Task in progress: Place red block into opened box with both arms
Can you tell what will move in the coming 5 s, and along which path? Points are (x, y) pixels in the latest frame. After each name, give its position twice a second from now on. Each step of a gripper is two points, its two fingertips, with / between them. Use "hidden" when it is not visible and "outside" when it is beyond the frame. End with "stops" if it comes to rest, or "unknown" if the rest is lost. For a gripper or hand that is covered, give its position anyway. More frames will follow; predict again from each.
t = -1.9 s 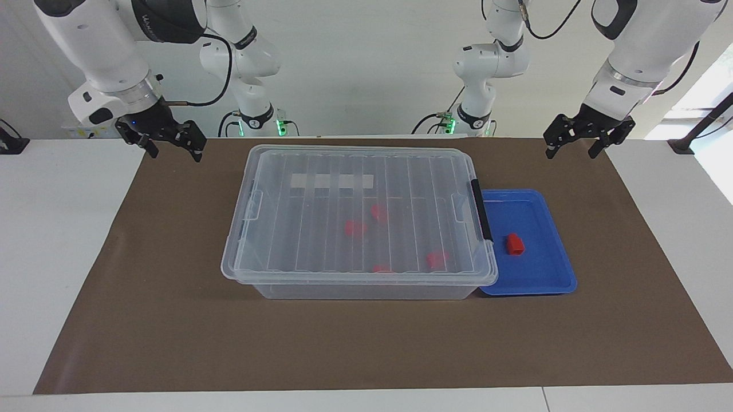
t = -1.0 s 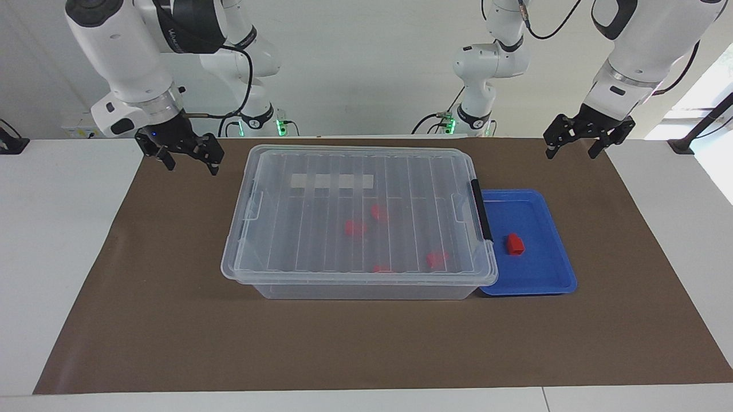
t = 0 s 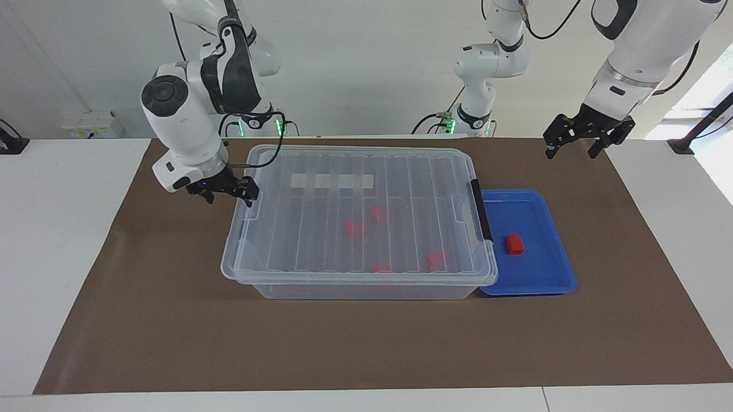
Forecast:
clear plastic lid: (360, 212) (360, 212) (360, 212) (360, 212) (332, 211) (316, 211) (302, 209) (290, 209) (282, 209) stops
robot's left gripper: (553, 155)/(593, 154) (553, 155)/(593, 154) (553, 155)/(593, 154) (553, 155)/(593, 154) (547, 151)/(586, 151) (545, 173)/(583, 172) (525, 214)/(560, 213) (506, 245)/(538, 245) (499, 245)/(529, 245) (509, 247)/(520, 247) (523, 224)/(535, 223)
robot's right gripper: (213, 200)/(249, 204) (217, 198)/(252, 201) (216, 197)/(251, 199) (207, 198)/(242, 199) (183, 200)/(219, 199) (167, 200)/(203, 198) (154, 199)/(190, 197) (142, 198)/(179, 195) (134, 197)/(171, 194) stops

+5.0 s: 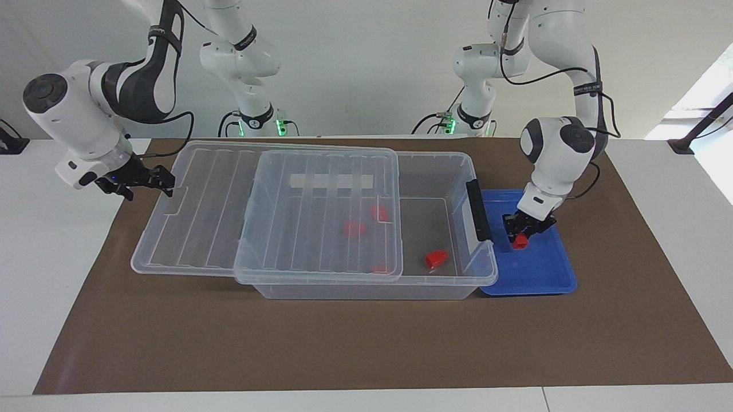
red block: (519, 238) (505, 198) (451, 197) (438, 208) (425, 221) (419, 223) stops
robot's left gripper: (524, 221)/(536, 220) (498, 198)/(511, 197) (441, 200)/(453, 199) (425, 218)/(436, 217) (419, 225)/(429, 224) (410, 223)/(434, 221) (433, 197)/(464, 192) (487, 176)/(520, 170) (539, 166)/(576, 161) (547, 169)/(586, 166) (544, 159)/(583, 156)
robot's right gripper: (130, 197)/(167, 194) (127, 197)/(164, 193) (120, 195)/(159, 191) (122, 172)/(164, 171) (131, 170)/(173, 169) (129, 169)/(172, 169) (130, 169)/(172, 169) (130, 170)/(172, 169) (132, 170)/(175, 169) (131, 169)/(174, 168) (115, 184)/(145, 182)

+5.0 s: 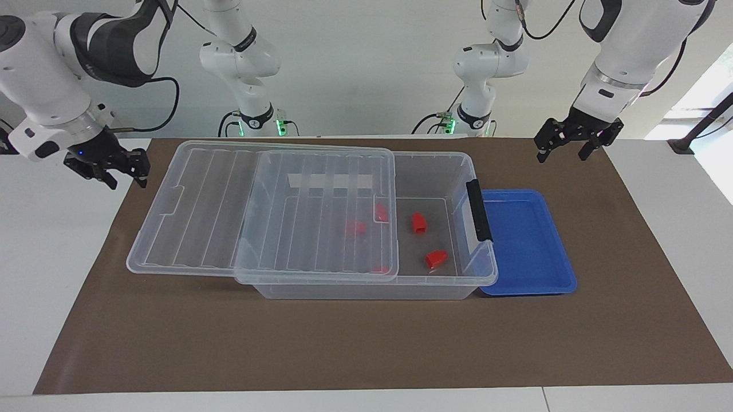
clear plastic lid: (274, 208) (274, 208) (274, 208) (279, 208) (287, 209) (299, 210) (318, 211) (331, 211) (339, 211) (344, 211) (348, 211)
robot's left gripper: (545, 159)/(583, 156) (545, 160)/(584, 157) (544, 160)/(583, 157) (547, 159)/(585, 156) (544, 149)/(584, 148) (549, 142)/(589, 142) (549, 143)/(589, 143) (547, 136)/(586, 135) (550, 128)/(589, 127) (552, 119)/(592, 119) (553, 117)/(593, 116)
robot's right gripper: (114, 186)/(142, 185) (133, 203)/(133, 203) (140, 204)/(140, 204) (152, 206)/(153, 206) (162, 208)/(163, 208) (180, 211)/(180, 211) (195, 213)/(196, 213) (207, 214)/(208, 214) (214, 213)/(215, 213) (224, 212)/(224, 212) (224, 212)/(225, 212)

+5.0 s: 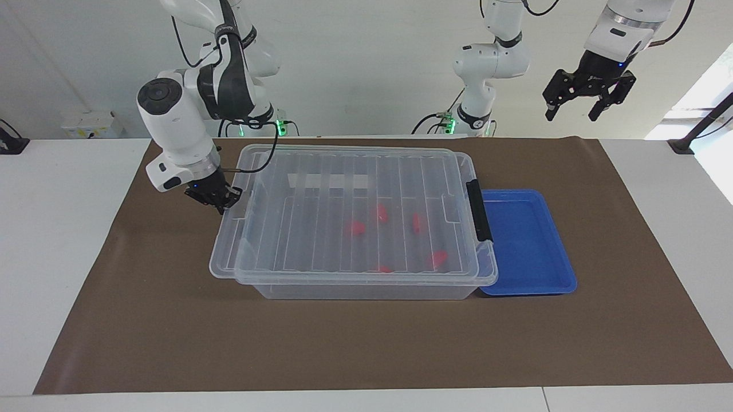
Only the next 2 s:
robot's left gripper: (553, 117)/(593, 116) (553, 117)/(593, 116) (553, 117)/(593, 116) (558, 118)/(598, 117) (564, 144)/(603, 142)
robot's right gripper: (225, 212)/(225, 212) (232, 211)/(233, 211) (224, 207)/(229, 207) (168, 176)/(193, 178) (146, 155)/(186, 159)

